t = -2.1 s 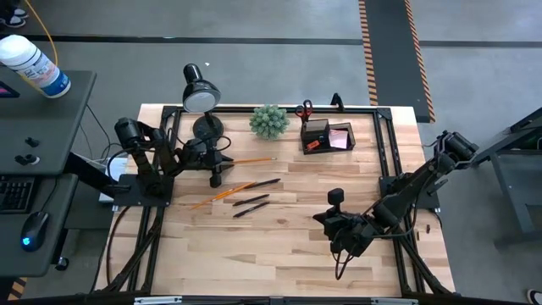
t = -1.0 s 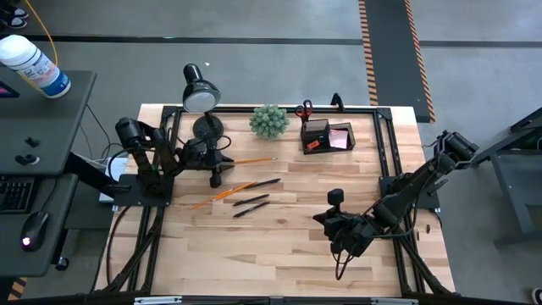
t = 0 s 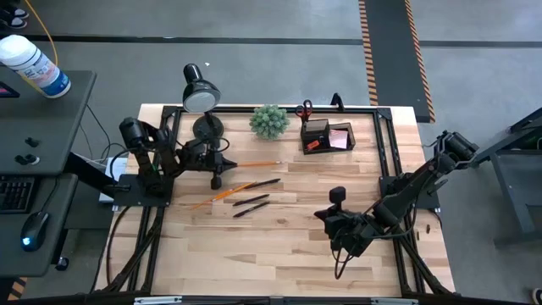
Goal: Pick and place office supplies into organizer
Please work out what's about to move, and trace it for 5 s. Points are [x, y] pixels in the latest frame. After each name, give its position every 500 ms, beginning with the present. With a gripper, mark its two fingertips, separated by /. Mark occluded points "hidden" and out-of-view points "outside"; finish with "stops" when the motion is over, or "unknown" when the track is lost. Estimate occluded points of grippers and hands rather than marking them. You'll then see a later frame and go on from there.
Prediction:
orange pencil: [257, 164] [265, 171] [275, 171] [281, 164] [279, 164] [278, 164] [278, 165] [278, 166] [278, 167] [286, 163] [301, 154]
robot's left gripper: [237, 166]/[237, 166] [244, 173]/[244, 173] [253, 173]/[253, 173] [260, 167]/[260, 167] [256, 163]/[256, 163] [255, 167]/[255, 167] stops
robot's right gripper: [314, 214]/[314, 213] [319, 198]/[319, 197] [326, 173]/[326, 173] [304, 174]/[304, 173] [301, 176]/[302, 168] [308, 174]/[310, 162] [302, 170]/[302, 160] [297, 175]/[297, 166] [297, 173]/[296, 168] stops

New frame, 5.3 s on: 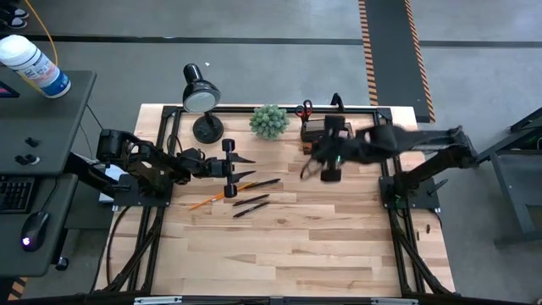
orange pencil: [312, 147] [324, 121] [321, 118] [320, 120] hidden hidden hidden hidden hidden hidden hidden
robot's right gripper: [314, 147]/[314, 147] [338, 110]/[338, 110] [331, 114]/[332, 113] [331, 112]/[332, 111] [329, 119]/[330, 118] [330, 118]/[330, 117] [328, 118]/[329, 117] [328, 117]/[328, 117] [327, 118]/[328, 117] [328, 118]/[328, 117] [342, 128]/[343, 127]

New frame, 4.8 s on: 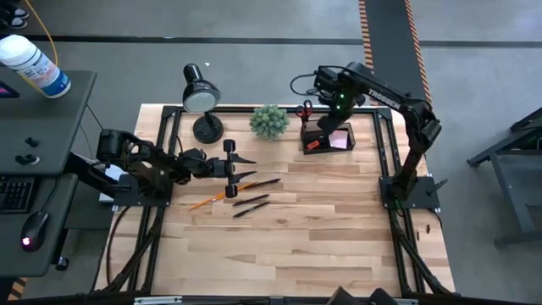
robot's right gripper: [339, 127]/[339, 126] [340, 125]/[341, 124] [336, 126]/[338, 124] [332, 127]/[336, 122] [317, 137]/[319, 132] [300, 174]/[299, 167] [289, 183]/[287, 177] [291, 183]/[289, 176] [287, 184]/[286, 178] [285, 181]/[284, 175] [278, 184]/[276, 178]

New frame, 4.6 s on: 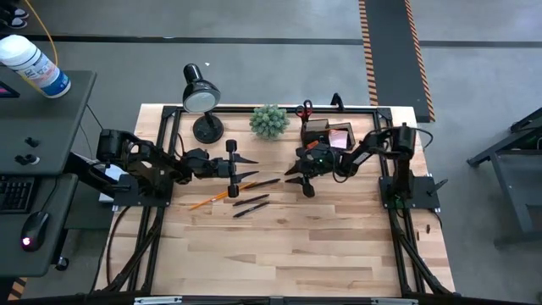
black pen: [263, 184] [263, 184] [262, 185] [262, 186] [265, 186] [275, 178] [299, 155] [315, 141] [322, 137] [328, 134] [327, 132]
robot's right gripper: [284, 182]/[283, 176] [276, 184]/[275, 179] [274, 185]/[273, 182] [275, 187]/[274, 184] [276, 185]/[275, 184] [282, 181]/[282, 179] [311, 154]/[311, 152] [332, 140]/[332, 138] [334, 139]/[334, 137] [336, 135]/[335, 135] [336, 133]/[335, 132]

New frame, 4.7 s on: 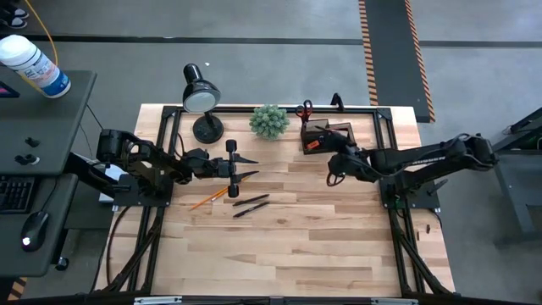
black pen: [330, 132] [326, 132] [321, 132] hidden hidden [319, 136] stops
robot's right gripper: [335, 135]/[334, 134] [334, 132]/[333, 131] [328, 131]/[327, 130] [325, 129]/[322, 127] [328, 126]/[322, 123] [302, 164]/[299, 160] [286, 209]/[283, 202] [290, 192]/[289, 185] [278, 198]/[276, 192] [277, 192]/[275, 186] [273, 192]/[271, 186]

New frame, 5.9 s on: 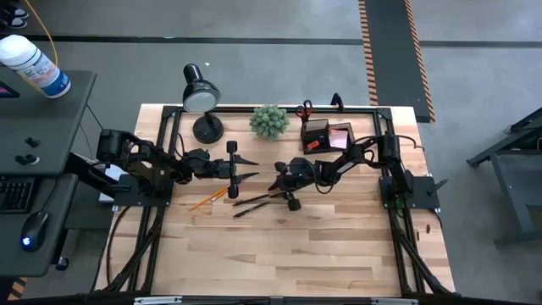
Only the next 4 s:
robot's right gripper: [268, 197]/[267, 192] [269, 199]/[267, 194] [267, 199]/[265, 194] [266, 199]/[264, 194] [266, 197]/[266, 196] [266, 197]/[266, 196] [266, 199]/[265, 196] [263, 199]/[261, 196] [256, 204]/[254, 200]

